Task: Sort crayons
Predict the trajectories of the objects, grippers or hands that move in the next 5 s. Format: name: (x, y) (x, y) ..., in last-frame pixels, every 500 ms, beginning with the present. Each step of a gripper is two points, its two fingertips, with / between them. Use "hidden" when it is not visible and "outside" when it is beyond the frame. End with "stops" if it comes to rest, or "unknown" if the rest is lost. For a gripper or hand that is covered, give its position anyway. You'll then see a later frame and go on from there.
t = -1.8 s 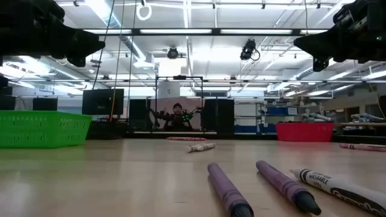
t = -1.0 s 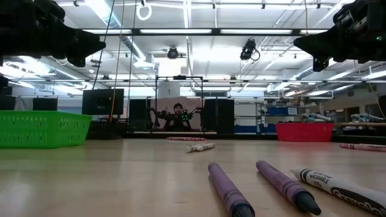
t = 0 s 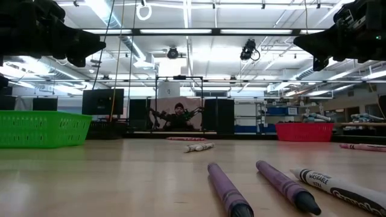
bright pink crayon: (367, 148) (367, 148) (367, 148) (367, 148) (367, 148) (367, 148) (367, 148) (367, 148) (365, 149) (363, 151) (355, 154)
robot's right gripper: (294, 41)/(293, 42) (294, 41)/(293, 42) (294, 41)/(293, 42) (293, 34)/(293, 35) (284, 47)/(284, 48) (272, 72)/(272, 73) (323, 108)/(324, 108) (340, 132)/(345, 131) (341, 147)/(348, 146) (346, 150)/(351, 149) (349, 149)/(351, 149)

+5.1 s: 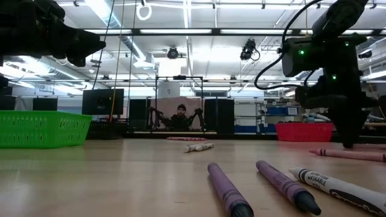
bright pink crayon: (353, 155) (340, 159) (326, 163) (315, 165) (313, 165) (313, 165) (313, 165) (313, 165) (314, 165) (317, 163) (323, 162)
pink crayon: (370, 146) (278, 98) (293, 109) (299, 119) hidden hidden hidden hidden hidden hidden hidden
robot's right gripper: (348, 147)/(349, 147) (264, 93)/(265, 93) (286, 107)/(286, 106) (288, 118)/(288, 118) (290, 130)/(291, 130) (284, 119)/(288, 117) (264, 73)/(266, 81) (258, 71)/(261, 80) (288, 142)/(295, 145) (293, 156)/(299, 156) (300, 160)/(305, 157)

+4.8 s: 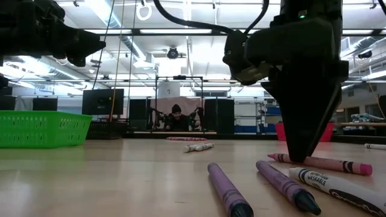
bright pink crayon: (320, 163) (328, 161) (327, 143) (302, 99) (297, 107) hidden hidden hidden hidden hidden hidden
robot's right gripper: (296, 160)/(302, 159) (304, 160)/(307, 158) (309, 148)/(311, 148) (286, 79)/(286, 78) (295, 113)/(296, 111) (292, 129)/(293, 128) (296, 115)/(297, 112) (299, 48)/(301, 54) outside outside outside

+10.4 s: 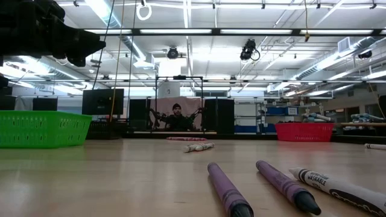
robot's right gripper: outside (318, 70)/(316, 69) (282, 103)/(282, 102) (294, 130)/(294, 129) (291, 121)/(292, 117) (304, 82)/(305, 85) outside outside outside outside outside

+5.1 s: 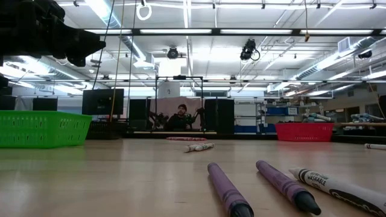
robot's right gripper: outside outside outside outside outside outside outside (382, 78)/(375, 78) (286, 100)/(285, 99) (288, 117)/(288, 116) (287, 124)/(287, 123)

